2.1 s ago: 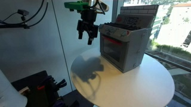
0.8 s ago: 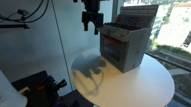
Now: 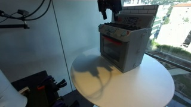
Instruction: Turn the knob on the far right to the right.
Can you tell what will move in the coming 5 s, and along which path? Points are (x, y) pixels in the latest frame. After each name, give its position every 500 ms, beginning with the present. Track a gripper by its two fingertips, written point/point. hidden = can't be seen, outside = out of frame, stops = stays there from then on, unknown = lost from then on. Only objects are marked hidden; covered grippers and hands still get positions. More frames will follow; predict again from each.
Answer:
gripper: (116, 21)/(106, 20) (120, 23)/(110, 21) (122, 22)/(112, 21) (126, 27)/(116, 24) (126, 32)/(117, 28) (126, 34)/(117, 29) (125, 34)/(118, 30) (125, 34)/(119, 31) (126, 33)/(120, 31) (126, 33)/(121, 31) (126, 33)/(123, 31)

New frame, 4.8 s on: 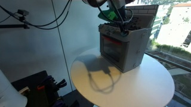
gripper: (126, 33)/(122, 31) (126, 33)/(123, 31) (125, 32)/(124, 31) (125, 32)/(124, 31) (125, 32)/(124, 31) (125, 32)/(125, 31) (125, 32)/(125, 31) (125, 32)/(125, 31) (128, 29)/(127, 21) (124, 31)/(121, 21) (116, 29)/(111, 21)

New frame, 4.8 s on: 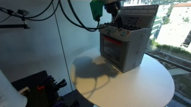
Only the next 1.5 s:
gripper: (120, 30)/(116, 21) (110, 27)/(105, 20) (101, 24)/(95, 19) (91, 21)/(86, 16)

